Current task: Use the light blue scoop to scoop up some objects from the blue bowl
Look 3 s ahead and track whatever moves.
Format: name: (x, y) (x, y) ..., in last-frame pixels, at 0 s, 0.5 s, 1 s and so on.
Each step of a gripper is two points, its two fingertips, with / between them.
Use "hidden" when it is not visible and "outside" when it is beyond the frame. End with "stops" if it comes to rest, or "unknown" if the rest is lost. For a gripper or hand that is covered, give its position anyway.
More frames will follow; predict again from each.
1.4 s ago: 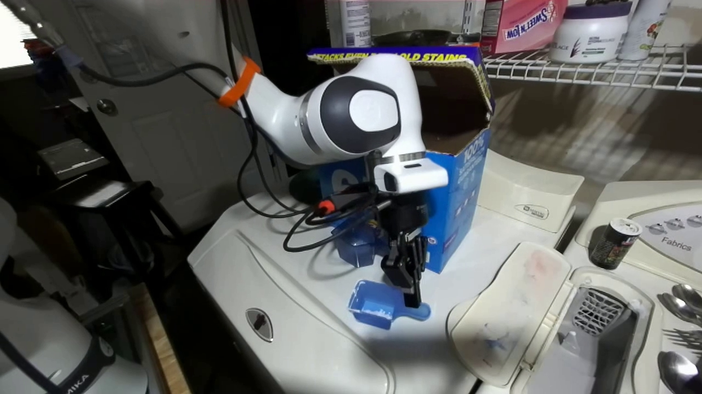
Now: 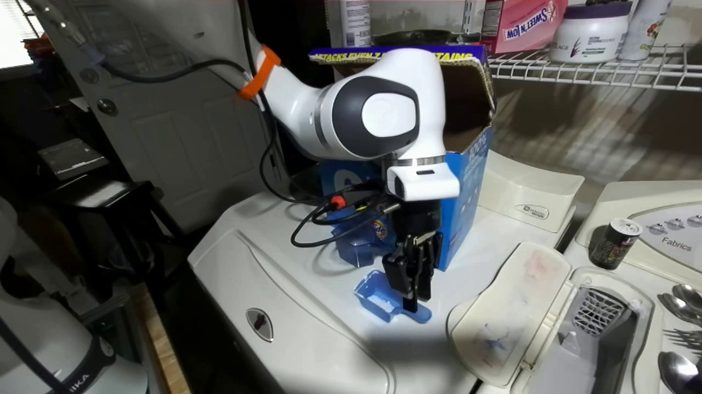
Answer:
gripper: (412, 310)/(424, 299) (410, 305)/(436, 282) (413, 275)/(443, 249) (406, 230)/(439, 203) (390, 209)/(428, 181) (379, 201)/(419, 168) (369, 201)/(409, 167)

